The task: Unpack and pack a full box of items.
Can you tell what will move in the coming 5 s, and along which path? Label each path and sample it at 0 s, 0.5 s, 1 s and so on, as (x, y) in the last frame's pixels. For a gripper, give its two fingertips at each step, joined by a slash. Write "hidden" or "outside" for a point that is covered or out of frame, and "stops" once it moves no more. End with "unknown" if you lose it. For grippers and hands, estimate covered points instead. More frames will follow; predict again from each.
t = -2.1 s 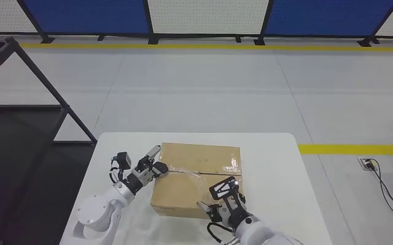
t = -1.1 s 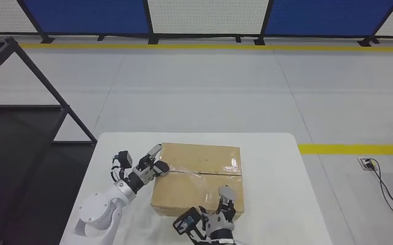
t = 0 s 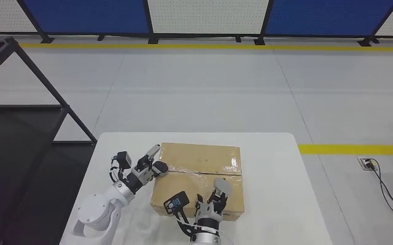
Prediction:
clear tape strip: (196, 178) (196, 178) (199, 176) (201, 172) (202, 168) stops
robot's right gripper: (197, 196)/(226, 178) (197, 199)/(226, 180) (205, 193)/(235, 178) (212, 182)/(247, 168) (219, 173)/(260, 163) (211, 180)/(251, 166) (212, 175)/(246, 170) (219, 163)/(243, 170) (232, 149)/(242, 165) (227, 147)/(235, 164) (226, 146)/(233, 161)

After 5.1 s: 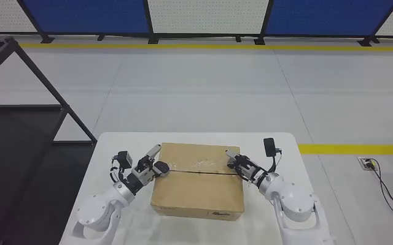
brown cardboard box: (198, 181) (198, 181) (198, 181) (198, 181) (198, 181) (200, 182) (202, 182) (205, 183) (207, 184) stops
clear tape strip: (201, 166) (201, 167) (200, 169) (200, 169) (200, 170) (202, 170) (204, 170) (206, 170) (208, 171) stops
robot's left gripper: (165, 166)/(158, 145) (165, 166)/(157, 145) (165, 166)/(158, 145) (164, 167)/(157, 145) (165, 168)/(157, 146) (165, 168)/(158, 147) (167, 169)/(160, 148) (168, 170)/(161, 149) (170, 173)/(163, 153) (170, 175)/(162, 155) (169, 168)/(160, 148)
robot's right gripper: (226, 149)/(231, 159) (220, 159)/(220, 159) (215, 162)/(215, 162) (212, 164)/(213, 164) (217, 166)/(217, 166) (227, 169)/(227, 169) (234, 169)/(234, 170) (236, 170)/(236, 170) (240, 171)/(240, 172) (239, 168)/(239, 169) (234, 164)/(234, 164)

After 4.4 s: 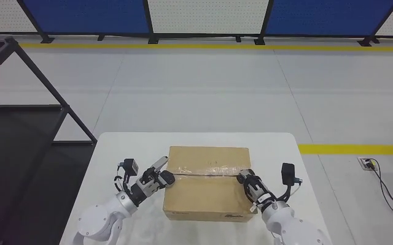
robot's left gripper: (171, 176)/(165, 157) (168, 169)/(157, 148) (172, 167)/(163, 146) (171, 168)/(162, 147) (172, 168)/(164, 146) (173, 168)/(165, 147) stops
robot's right gripper: (241, 169)/(241, 169) (234, 165)/(235, 165) (231, 164)/(231, 164) (228, 162)/(228, 162) (238, 166)/(238, 166) (245, 169)/(245, 169) (249, 173)/(249, 173) (249, 169)/(251, 179) (255, 162)/(257, 183) (249, 161)/(252, 178) (221, 144)/(217, 167)

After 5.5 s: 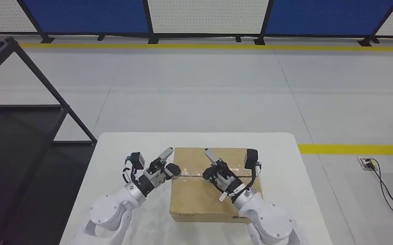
robot's left gripper: (177, 169)/(170, 147) (176, 169)/(170, 147) (177, 168)/(170, 147) (176, 168)/(169, 147) (176, 168)/(169, 147) (174, 168)/(166, 147) (174, 167)/(164, 147) (177, 169)/(167, 149) (191, 171)/(185, 151) (186, 170)/(183, 150) (178, 169)/(170, 148)
robot's right gripper: (208, 148)/(207, 170) (192, 151)/(197, 173) (217, 149)/(217, 173) (248, 149)/(240, 173) (270, 149)/(253, 170) (238, 148)/(231, 171) (251, 155)/(242, 177) (263, 151)/(247, 170) (238, 147)/(230, 169) (233, 152)/(226, 173) (211, 144)/(210, 167)

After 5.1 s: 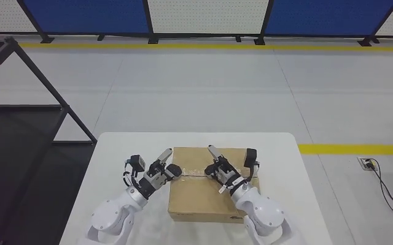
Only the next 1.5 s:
robot's left gripper: (178, 169)/(169, 148) (150, 163)/(131, 144) (147, 167)/(128, 148) (152, 167)/(135, 147)
robot's right gripper: (211, 144)/(209, 167) (192, 145)/(192, 169) (188, 148)/(189, 171) (228, 148)/(220, 169)

